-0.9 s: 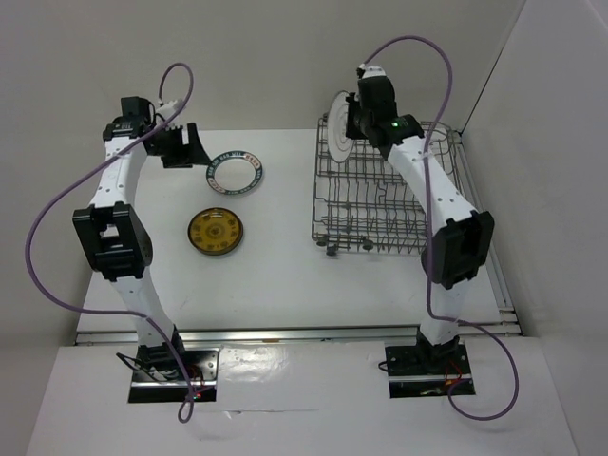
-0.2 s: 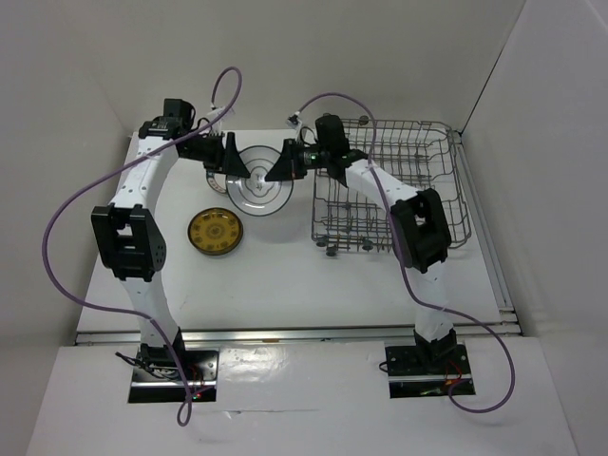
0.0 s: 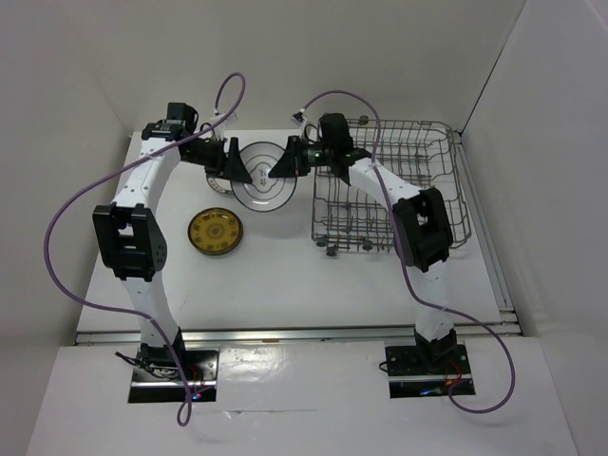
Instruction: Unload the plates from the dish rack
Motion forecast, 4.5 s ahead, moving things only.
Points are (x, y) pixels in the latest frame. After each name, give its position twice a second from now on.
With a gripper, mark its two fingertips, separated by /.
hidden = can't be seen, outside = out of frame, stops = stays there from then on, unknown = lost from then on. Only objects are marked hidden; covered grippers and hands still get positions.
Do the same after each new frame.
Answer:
white plate with thin dark rings: (263, 177) (266, 178) (266, 178) (254, 174) (228, 156) (230, 163) (237, 169) stops
robot's left gripper: (241, 180)/(252, 181) (227, 173)/(243, 176) (244, 179)/(245, 179) (232, 179)/(232, 179) (207, 163)/(207, 163) (213, 170)/(218, 167) (209, 186)/(225, 182) (196, 170)/(216, 170) (123, 184)/(150, 180) (90, 240)/(125, 240)
robot's right gripper: (268, 175)/(270, 175) (272, 175)/(273, 175) (269, 176)/(270, 175) (265, 171)/(276, 169) (290, 147)/(310, 144) (295, 139)/(316, 133) (294, 142)/(315, 136) (302, 146)/(326, 142) (366, 186)/(399, 190) (399, 214)/(435, 224)

